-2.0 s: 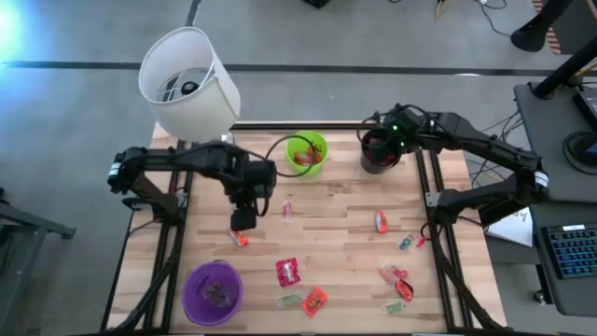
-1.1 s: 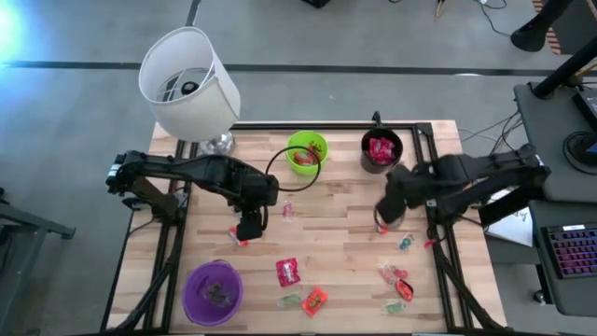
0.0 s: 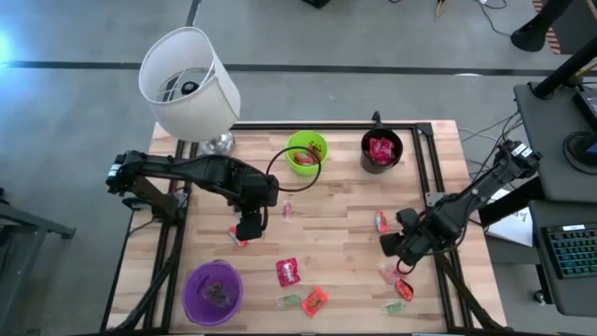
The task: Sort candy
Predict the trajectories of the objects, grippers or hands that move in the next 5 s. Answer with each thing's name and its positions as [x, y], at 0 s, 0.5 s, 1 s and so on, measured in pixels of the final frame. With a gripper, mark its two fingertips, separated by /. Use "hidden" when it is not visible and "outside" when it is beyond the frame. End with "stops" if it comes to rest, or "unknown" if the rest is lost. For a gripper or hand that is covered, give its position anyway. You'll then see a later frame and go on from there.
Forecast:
robot's left gripper: [260, 208]/[260, 221] [260, 208]/[260, 221] [259, 209]/[259, 222] [258, 211]/[258, 224] [256, 212]/[256, 225] [248, 211]/[248, 224] [233, 219]/[232, 232] [222, 219]/[222, 232] [223, 218]/[223, 231] [253, 220]/[250, 234] [285, 205]/[283, 221]
robot's right gripper: [395, 247]/[403, 245] [397, 241]/[406, 241] [403, 243]/[412, 243] [407, 241]/[411, 241] [407, 243]/[408, 243] [404, 252]/[404, 252] [378, 239]/[378, 239] [363, 207]/[364, 207] [329, 189]/[329, 189] [310, 189]/[310, 189] [307, 195]/[307, 195]

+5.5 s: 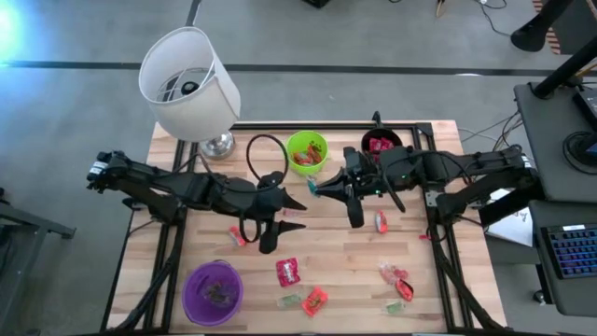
teal wrapped candy: [312, 185] [319, 192] [319, 195] [317, 195] [315, 196] [316, 197] [316, 197] [313, 201] [284, 223] [236, 258] [202, 291]
robot's left gripper: [306, 209]/[306, 225] [312, 197]/[312, 213] [314, 192]/[312, 205] [318, 187]/[315, 200] [325, 190]/[321, 203] [323, 191]/[318, 204] [321, 196]/[319, 199] [318, 197]/[318, 198] [292, 217]/[291, 218] [236, 264]/[236, 264] [209, 288]/[209, 288]
robot's right gripper: [315, 190]/[315, 190] [323, 197]/[323, 197] [323, 199]/[323, 199] [321, 199]/[321, 199] [319, 200]/[319, 200] [320, 201]/[320, 201] [320, 201]/[320, 201] [319, 201]/[319, 200] [322, 206]/[322, 196] stops

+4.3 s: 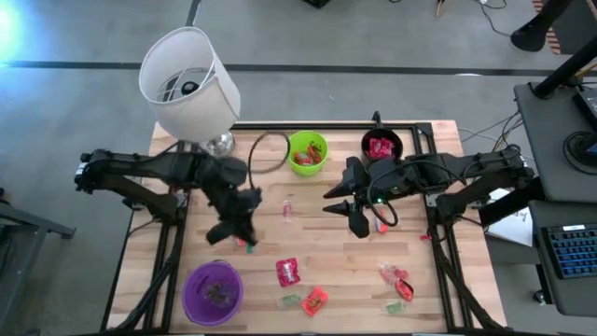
teal wrapped candy: [249, 245] [216, 278] [209, 296] [218, 299] [220, 298] [222, 293] [227, 287] stops
robot's left gripper: [256, 244]/[256, 244] [212, 282]/[212, 282] [215, 297]/[215, 297] [219, 294]/[219, 296] [237, 279]/[237, 286] [219, 253]/[221, 260] [216, 220]/[219, 229] [224, 193]/[233, 202] [226, 197]/[238, 202] [228, 209]/[240, 212] [235, 215]/[247, 217]
robot's right gripper: [324, 209]/[324, 199] [323, 210]/[324, 200] [324, 210]/[324, 200] [329, 211]/[329, 201] [332, 199]/[335, 189] [335, 198]/[339, 190] [333, 192]/[338, 185] [330, 193]/[335, 185] [331, 188]/[335, 180] [332, 188]/[335, 179] [336, 188]/[339, 180]

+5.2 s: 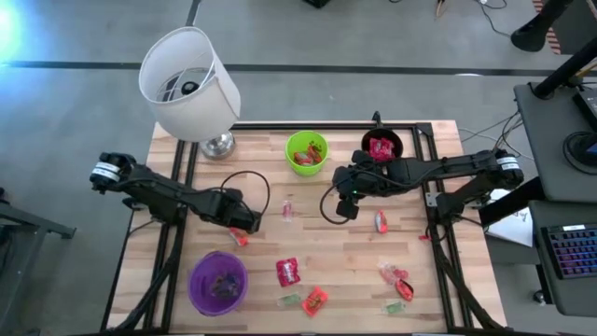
robot's left gripper: [233, 217]/[245, 219] [235, 219]/[245, 221] [237, 219]/[242, 220] [253, 220]/[253, 220] [244, 239]/[244, 239] [227, 270]/[227, 270] [205, 290]/[205, 290] [204, 273]/[205, 281] [219, 231]/[221, 239] [219, 223]/[222, 231] [223, 217]/[227, 225]
robot's right gripper: [336, 188]/[339, 180] [336, 188]/[339, 180] [336, 188]/[339, 180] [336, 188]/[339, 180] [337, 189]/[340, 180] [339, 189]/[341, 180] [339, 188]/[343, 180] [346, 194]/[351, 187] [368, 199]/[376, 194] [368, 208]/[376, 205] [374, 212]/[384, 210]

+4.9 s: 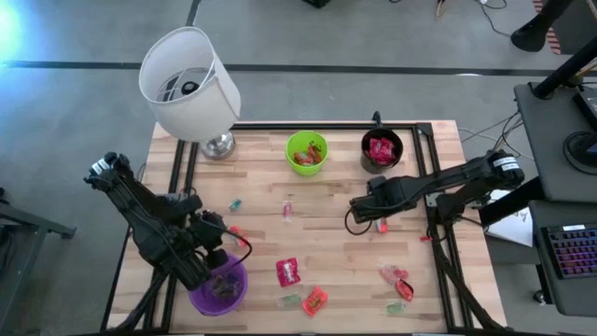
orange and white wrapped candy: [381, 221] [381, 221] [381, 221] [381, 221] [371, 215] [350, 190] [325, 159] [315, 154] [314, 153] [306, 153] [302, 153]
robot's left gripper: [223, 218]/[226, 226] [229, 202]/[234, 209] [227, 182]/[233, 188] [215, 171]/[220, 178] [210, 168]/[215, 174] [209, 174]/[215, 179] [212, 176]/[217, 182] [212, 177]/[217, 183] [212, 177]/[217, 183] [219, 186]/[224, 193] [231, 202]/[238, 213]
robot's right gripper: [372, 210]/[382, 208] [377, 216]/[387, 214] [374, 219]/[383, 218] [377, 219]/[379, 219] [369, 217]/[369, 217] [338, 179]/[339, 179] [311, 156]/[312, 156] [303, 148]/[304, 146] [302, 149]/[306, 143] [308, 146]/[312, 139] [318, 158]/[323, 151]

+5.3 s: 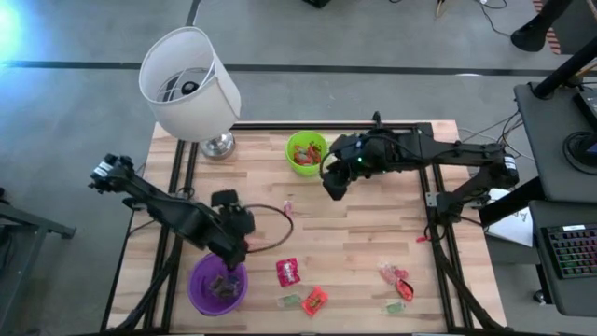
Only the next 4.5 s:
robot's left gripper: [246, 217]/[247, 229] [252, 232]/[255, 244] [247, 246]/[255, 256] [269, 256]/[282, 258] [275, 270]/[287, 272] [282, 273]/[294, 274] [287, 280]/[291, 280] [290, 275]/[290, 275] [287, 263]/[287, 263] [285, 228]/[286, 229]
robot's right gripper: [321, 176]/[326, 169] [327, 196]/[333, 188] [350, 199]/[355, 191] [361, 199]/[364, 190] [372, 195]/[374, 185] [380, 195]/[383, 185] [389, 203]/[391, 193] [389, 202]/[391, 192] [387, 202]/[389, 193] [361, 210]/[362, 201]

